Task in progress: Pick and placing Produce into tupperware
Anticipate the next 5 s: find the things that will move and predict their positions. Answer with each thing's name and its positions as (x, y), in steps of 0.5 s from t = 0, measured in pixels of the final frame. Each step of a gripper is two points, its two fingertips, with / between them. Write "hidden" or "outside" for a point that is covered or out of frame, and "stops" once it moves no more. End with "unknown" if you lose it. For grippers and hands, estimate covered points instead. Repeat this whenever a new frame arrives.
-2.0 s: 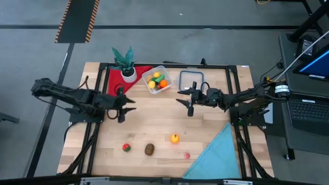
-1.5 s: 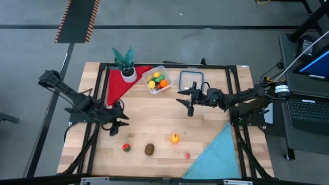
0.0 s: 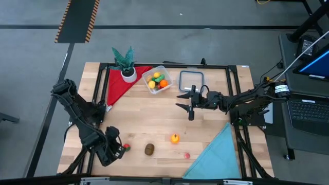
robot's left gripper: (113, 145)/(118, 147) (115, 144)/(120, 147) (118, 143)/(125, 145) (120, 147)/(127, 148) (121, 150)/(128, 150) (124, 148)/(131, 148) (123, 146)/(130, 146) (125, 143)/(132, 143) (126, 143)/(133, 144) (124, 143)/(134, 143) (131, 139)/(140, 139)
robot's right gripper: (176, 104)/(177, 97) (176, 104)/(177, 97) (176, 104)/(177, 97) (176, 105)/(177, 98) (176, 111)/(176, 104) (177, 118)/(177, 111) (178, 121)/(177, 114) (178, 121)/(177, 114) (178, 123)/(177, 116) stops

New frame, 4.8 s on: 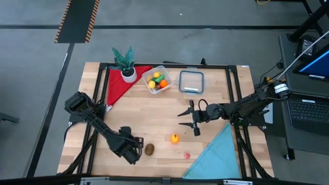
red toy strawberry: hidden hidden hidden hidden hidden hidden hidden (136, 133) (138, 130) (141, 128) (149, 127)
robot's left gripper: (126, 141)/(136, 141) (131, 138)/(140, 140) (129, 136)/(138, 137) (127, 137)/(137, 138) (129, 135)/(138, 138) (129, 136)/(137, 139) (130, 136)/(135, 138) (131, 135)/(136, 139) (138, 127)/(141, 132) (138, 124)/(141, 130) (148, 124)/(151, 129)

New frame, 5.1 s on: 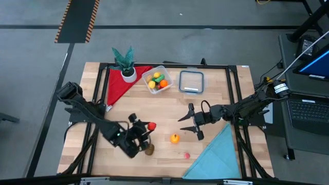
red toy strawberry: (152, 126) (164, 119) (168, 106) (164, 91) (161, 82) (158, 79) (155, 76) (155, 78) (156, 81) (157, 84) (156, 86)
robot's left gripper: (151, 123)/(153, 128) (164, 117)/(166, 122) (169, 104)/(170, 110) (165, 89)/(167, 94) (160, 79)/(163, 83) (159, 80)/(161, 85) (153, 75)/(155, 80) (154, 77)/(155, 81) (154, 78)/(155, 82) (154, 81)/(156, 85) (155, 85)/(156, 90)
robot's right gripper: (180, 129)/(178, 122) (178, 123)/(178, 115) (184, 115)/(184, 108) (185, 103)/(187, 97) (186, 97)/(189, 91) (186, 97)/(189, 91) (186, 98)/(189, 92) stops

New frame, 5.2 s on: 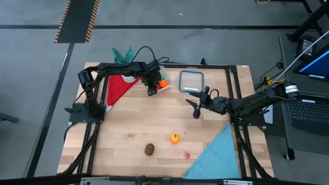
robot's left gripper: (155, 86)/(156, 90) (151, 86)/(153, 92) (160, 78)/(161, 84) (157, 84)/(158, 92) (148, 102)/(148, 110) (146, 105)/(147, 113) (146, 105)/(147, 113) (146, 105)/(147, 113) (146, 105)/(147, 113) (145, 112)/(145, 120) (143, 120)/(142, 129)
robot's right gripper: (186, 100)/(189, 94) (186, 100)/(189, 94) (186, 100)/(189, 94) (185, 103)/(187, 96) (184, 114)/(184, 107) (184, 114)/(184, 107) (184, 116)/(185, 105) (186, 122)/(185, 111) (192, 137)/(190, 126) (187, 146)/(187, 135) (178, 144)/(181, 134)

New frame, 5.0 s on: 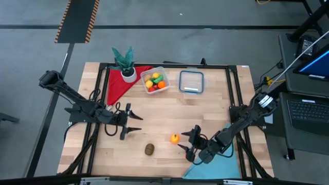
yellow-orange toy fruit with stem: (175, 139) (175, 139) (175, 139) (175, 139) (175, 139) (175, 139) (175, 138) (173, 136) (170, 131) (167, 126) (164, 123)
robot's right gripper: (178, 144)/(181, 134) (179, 150)/(181, 139) (179, 144)/(182, 135) (177, 144)/(181, 135) (173, 144)/(176, 135) (171, 142)/(174, 133) (172, 141)/(174, 134) (170, 140)/(172, 133) (166, 133)/(168, 125) (162, 130)/(161, 122) (162, 129)/(161, 121)

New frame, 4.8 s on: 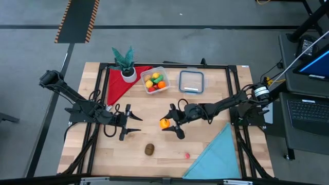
yellow-orange toy fruit with stem: (164, 123) (164, 121) (164, 119) (164, 119) (163, 115) stops
robot's left gripper: (143, 121)/(141, 130) (143, 121)/(141, 130) (146, 109)/(147, 117) (147, 108)/(147, 115) (155, 111)/(155, 116) (162, 113)/(163, 119) (163, 111)/(164, 116) stops
robot's right gripper: (162, 130)/(161, 121) (163, 129)/(161, 121) (162, 125)/(160, 117) (162, 125)/(160, 116) (161, 120)/(160, 111) stops

